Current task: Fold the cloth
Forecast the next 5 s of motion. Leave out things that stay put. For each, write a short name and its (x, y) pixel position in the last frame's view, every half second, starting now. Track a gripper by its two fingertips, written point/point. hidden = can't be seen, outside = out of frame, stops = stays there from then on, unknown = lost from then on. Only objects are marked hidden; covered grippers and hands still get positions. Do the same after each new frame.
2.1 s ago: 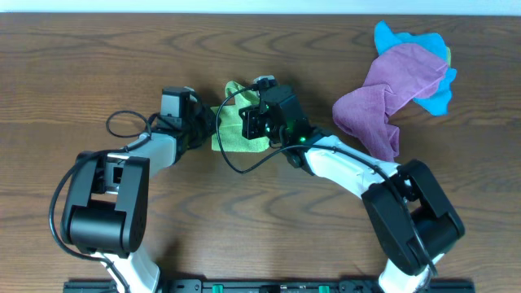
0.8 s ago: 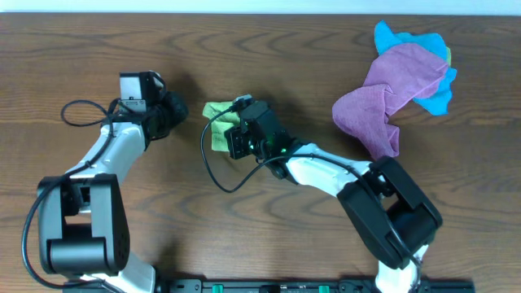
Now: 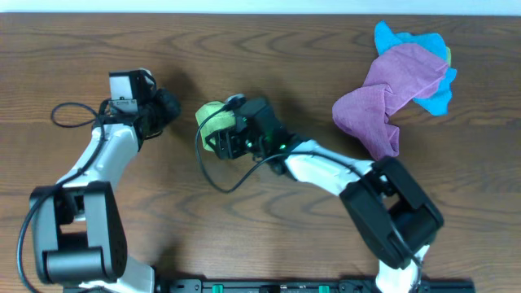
green cloth: (233, 127) (233, 127) (233, 127) (233, 127) (233, 127) (233, 127) (236, 121) (240, 111) (217, 79) (183, 39) (169, 58)
robot's left gripper: (176, 105)/(179, 103) (170, 119)/(189, 104) (189, 132)/(209, 115) (195, 136)/(213, 119) (205, 148)/(221, 130) (209, 157)/(224, 135) (222, 146)/(233, 130) (231, 128)/(231, 127) (191, 54)/(191, 54) (175, 32)/(176, 32) (159, 57)/(160, 56)
robot's right gripper: (208, 138)/(230, 131) (262, 126)/(295, 117) (318, 169)/(351, 162) (325, 189)/(360, 183) stops

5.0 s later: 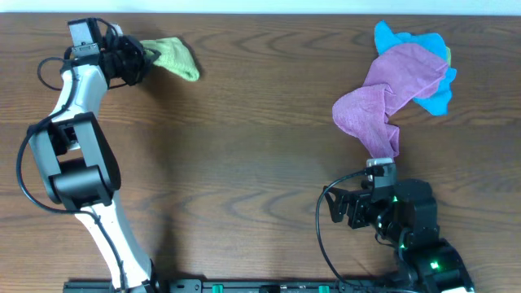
green cloth: (169, 57) (162, 66) (155, 71) stops
robot's left gripper: (159, 55)/(159, 55) (147, 71)/(147, 71) (136, 86)/(147, 71) (129, 101)/(150, 79) (111, 95)/(138, 75) (131, 94)/(164, 77) (133, 124)/(167, 107) (144, 146)/(179, 135) (142, 172)/(179, 169) (146, 196)/(183, 199) (135, 193)/(175, 195)

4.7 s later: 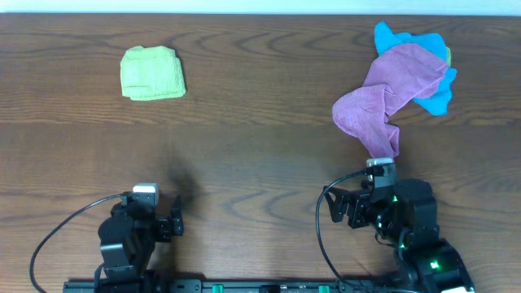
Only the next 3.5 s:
robot's right gripper: (325, 189)/(360, 184) (325, 189)/(360, 184) (325, 189)/(360, 184) (345, 193)/(385, 186) (358, 194)/(400, 188) stops

